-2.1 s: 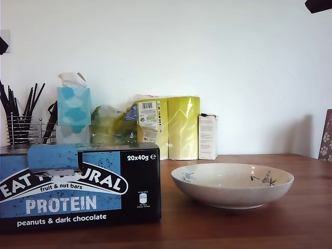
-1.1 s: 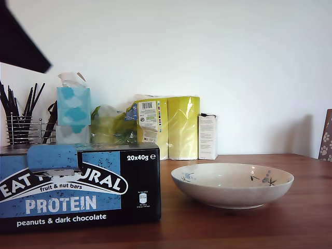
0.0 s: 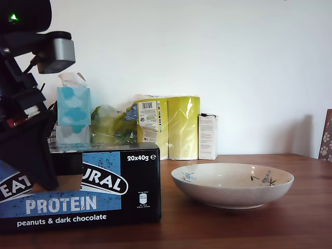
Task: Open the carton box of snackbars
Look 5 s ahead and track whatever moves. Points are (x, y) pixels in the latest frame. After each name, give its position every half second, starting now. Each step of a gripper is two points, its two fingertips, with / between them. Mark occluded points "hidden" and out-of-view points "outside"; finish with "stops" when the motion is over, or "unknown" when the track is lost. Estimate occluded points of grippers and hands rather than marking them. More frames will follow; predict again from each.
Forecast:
black and blue snack bar carton: (77, 186) (77, 186) (77, 186) (77, 186) (77, 186) (77, 186) (77, 186) (77, 186) (77, 186) (76, 182) (74, 171)
left gripper: (53, 188)/(57, 185) (51, 201)/(55, 198) (46, 200)/(51, 197) (44, 175)/(50, 170) (57, 154)/(60, 140) (62, 152)/(65, 132) (66, 160)/(68, 139) (71, 162)/(73, 141) (68, 162)/(70, 143) (67, 157)/(70, 144) (68, 143)/(71, 140)

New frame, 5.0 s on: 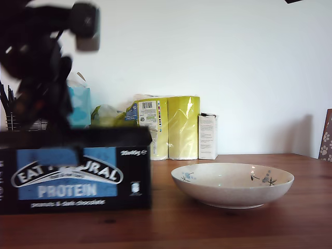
black and blue snack bar carton: (74, 171) (77, 170) (77, 168) (77, 168) (77, 168) (77, 168) (78, 164) (80, 155) (82, 147) (84, 145) (85, 155)
left gripper: (68, 143)/(71, 140) (84, 87)/(87, 85) (75, 119)/(79, 117) (82, 130)/(86, 127) (79, 142)/(82, 139) (79, 150)/(83, 146) (83, 148)/(86, 143) (78, 123)/(81, 119) (73, 98)/(76, 94) (80, 89)/(83, 86) (97, 108)/(100, 105)

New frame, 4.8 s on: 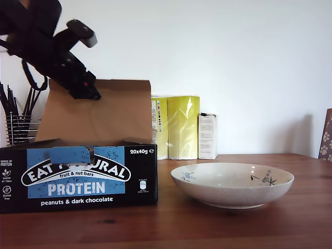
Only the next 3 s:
black and blue snack bar carton: (86, 150) (84, 165) (79, 173) (84, 162) (86, 157) stops
left gripper: (98, 100)/(101, 96) (96, 127)/(99, 124) (94, 140)/(96, 137) (97, 99)/(100, 96) (99, 78)/(102, 76) outside outside

